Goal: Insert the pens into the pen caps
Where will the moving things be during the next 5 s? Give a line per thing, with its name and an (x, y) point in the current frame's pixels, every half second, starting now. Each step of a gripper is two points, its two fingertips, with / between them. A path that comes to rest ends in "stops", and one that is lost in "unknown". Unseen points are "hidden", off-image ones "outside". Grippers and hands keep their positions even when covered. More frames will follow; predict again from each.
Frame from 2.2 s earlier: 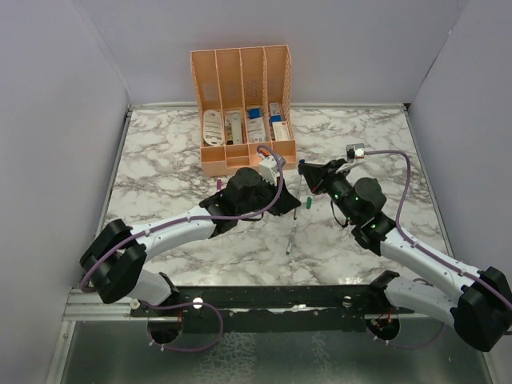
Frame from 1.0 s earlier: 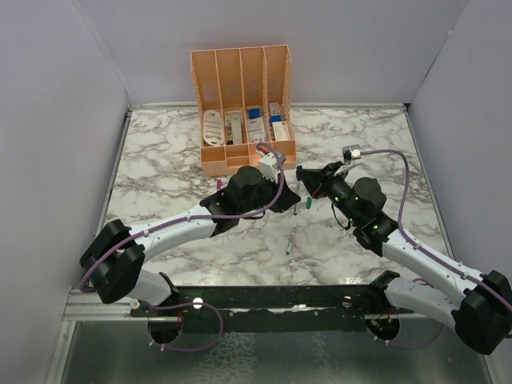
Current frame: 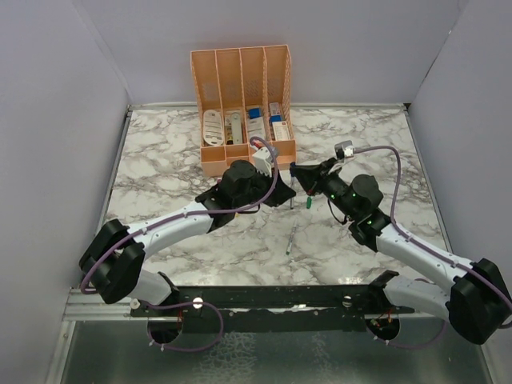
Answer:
white pen with blue tip: (292, 188) (285, 179) (275, 182) (260, 203) (254, 203) (253, 201) (253, 201) hidden hidden (253, 201) (253, 201)
blue pen cap: (293, 169) (284, 159) (274, 162) (263, 186) hidden hidden hidden hidden hidden (256, 185) (256, 185)
robot's left gripper: (293, 189)/(294, 190) (289, 184)/(291, 185) (276, 182)/(277, 182) (261, 208)/(263, 209) (252, 205)/(254, 205) (250, 202)/(256, 203) (249, 198)/(256, 199) (274, 204)/(281, 205) (285, 225)/(293, 228) (288, 229)/(297, 233) (285, 235)/(294, 239)
robot's right gripper: (292, 169)/(293, 169) (290, 165)/(291, 165) (288, 164)/(296, 161) (303, 157)/(313, 155) (305, 169)/(315, 168) (305, 171)/(315, 170) (306, 174)/(316, 173) (314, 189)/(328, 191) (328, 186)/(341, 191) stops

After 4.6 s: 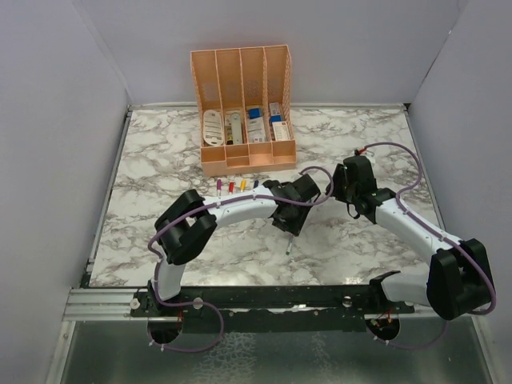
white pen with green tip: (292, 238) (292, 238) (291, 237) (281, 229) (274, 224) (274, 224) (266, 218) (263, 208) (264, 199) stops
robot's left gripper: (287, 231)/(296, 235) (285, 236)/(294, 240) (284, 237)/(294, 242) (276, 231)/(282, 234) (269, 227)/(273, 229) (269, 229)/(270, 229) (267, 225)/(268, 225) (266, 205)/(266, 205) (265, 201)/(265, 201) (266, 197)/(267, 197) (267, 196)/(267, 197)
robot's right gripper: (329, 187)/(342, 192) (330, 188)/(344, 193) (329, 187)/(343, 192) (328, 188)/(341, 193) (327, 188)/(340, 193) (327, 188)/(339, 193) (326, 193)/(337, 197) (319, 197)/(330, 200) (306, 196)/(319, 198) (306, 200)/(315, 201) (306, 201)/(311, 201)

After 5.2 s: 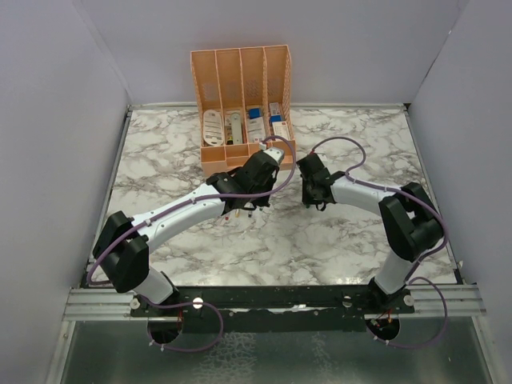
white pen with green tip: (265, 196) hidden hidden (302, 196) (306, 197) (307, 196) (307, 195) (307, 192) (308, 189) (302, 186) (298, 184)
green pen cap: (308, 202) hidden hidden (317, 161) (314, 162) (313, 167) (313, 167) (311, 170) (310, 170) (306, 168) (303, 166)
robot's left gripper: (267, 196)/(267, 197) (266, 198)/(267, 199) (283, 202)/(283, 202) (305, 204)/(305, 204) (306, 205)/(306, 205) (306, 204)/(307, 204) (307, 203)/(307, 203) (307, 199)/(307, 199) (307, 194)/(307, 195) (301, 189)/(301, 189) (297, 188)/(297, 188)
robot's right gripper: (307, 201)/(309, 201) (308, 199)/(310, 199) (315, 162)/(316, 162) (318, 155)/(320, 155) (315, 157)/(316, 157) (314, 164)/(315, 164) (314, 164)/(315, 164) (311, 168)/(312, 167) (310, 168)/(311, 168) (305, 166)/(307, 166) (301, 166)/(302, 166)

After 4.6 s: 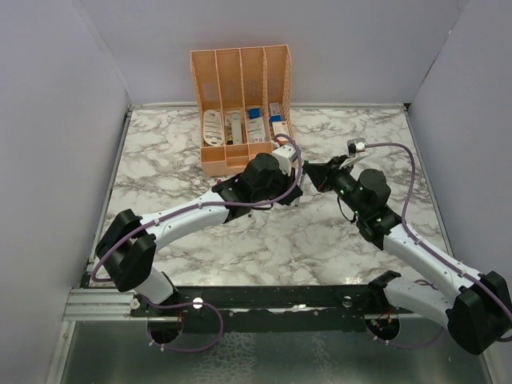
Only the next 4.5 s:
white pen with green tip: (301, 185) (298, 184) (291, 187) (280, 197) (275, 202) (270, 200) stops
green pen cap: (305, 167) (303, 166) (295, 169) (285, 175) hidden hidden hidden (274, 185) stops
robot's left gripper: (300, 189)/(300, 189) (296, 189)/(296, 189) (293, 185)/(293, 185) (279, 207)/(279, 207) (269, 206)/(269, 206) (265, 203)/(269, 204) (264, 202)/(271, 204) (233, 170)/(242, 170) (156, 184)/(166, 180) (158, 183)/(169, 179)
robot's right gripper: (304, 167)/(306, 166) (300, 167)/(301, 167) (293, 172)/(299, 170) (302, 159)/(313, 157) (310, 164)/(322, 163) (309, 167)/(321, 166) (309, 168)/(321, 167) (337, 162)/(351, 166) (371, 164)/(383, 172) (375, 162)/(387, 169)

